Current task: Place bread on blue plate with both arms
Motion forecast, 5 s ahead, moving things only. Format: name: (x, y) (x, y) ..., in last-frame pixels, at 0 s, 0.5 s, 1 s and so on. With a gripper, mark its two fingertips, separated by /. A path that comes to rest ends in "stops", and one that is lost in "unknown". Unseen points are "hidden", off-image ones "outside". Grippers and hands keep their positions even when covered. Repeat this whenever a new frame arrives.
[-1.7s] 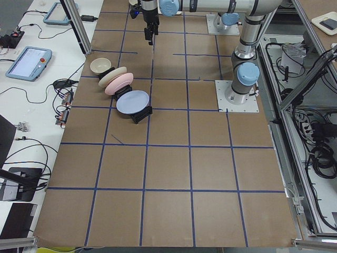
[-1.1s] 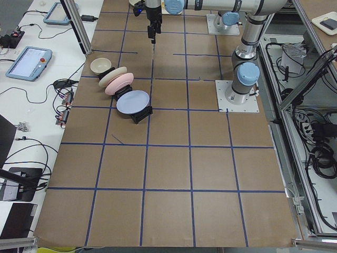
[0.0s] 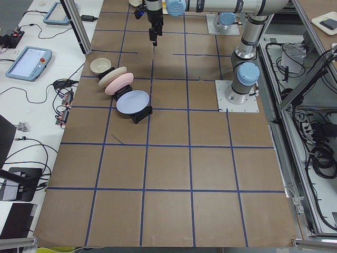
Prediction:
blue plate: (133, 102) (133, 102) (133, 102) (133, 102) (133, 102) (133, 102) (134, 99) (140, 89) (145, 79) (150, 61) (156, 46)
robot's left gripper: (154, 49)/(159, 40) (146, 70)/(153, 59) (134, 90)/(142, 78) (120, 101)/(128, 89) (119, 112)/(126, 99) (122, 116)/(128, 103) (124, 115)/(128, 105) (125, 106)/(126, 104) (133, 91)/(134, 90) (145, 68)/(145, 67) (150, 44)/(150, 43)
robot's right gripper: outside outside (165, 4)/outside (166, 6)/(169, 0) (169, 7)/(172, 1) (170, 8)/(172, 2) (170, 9)/(172, 3) (170, 6)/(170, 5) outside outside outside

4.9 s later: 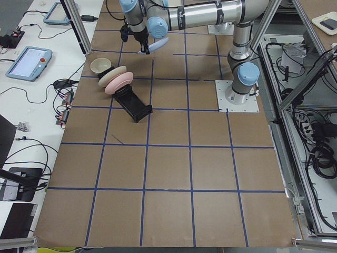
blue plate: (154, 46) (161, 46) (165, 47) stops
robot's left gripper: (149, 49)/(149, 49) (157, 36)/(157, 36) (164, 37)/(163, 32) (156, 43)/(156, 33) (149, 53)/(150, 41) (152, 53)/(153, 42) (152, 54)/(156, 42) stops
robot's right gripper: outside outside outside outside (160, 9)/(159, 8) (161, 27)/(161, 26) (163, 41)/(162, 40) (165, 45)/(164, 44) (168, 48)/(163, 42) (168, 45)/(161, 38) (159, 35)/(154, 27)

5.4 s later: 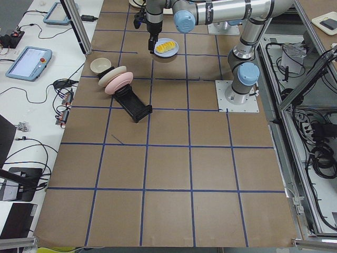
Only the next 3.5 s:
robot's right gripper: (153, 22)/(149, 15) (153, 1)/outside outside outside outside outside outside outside

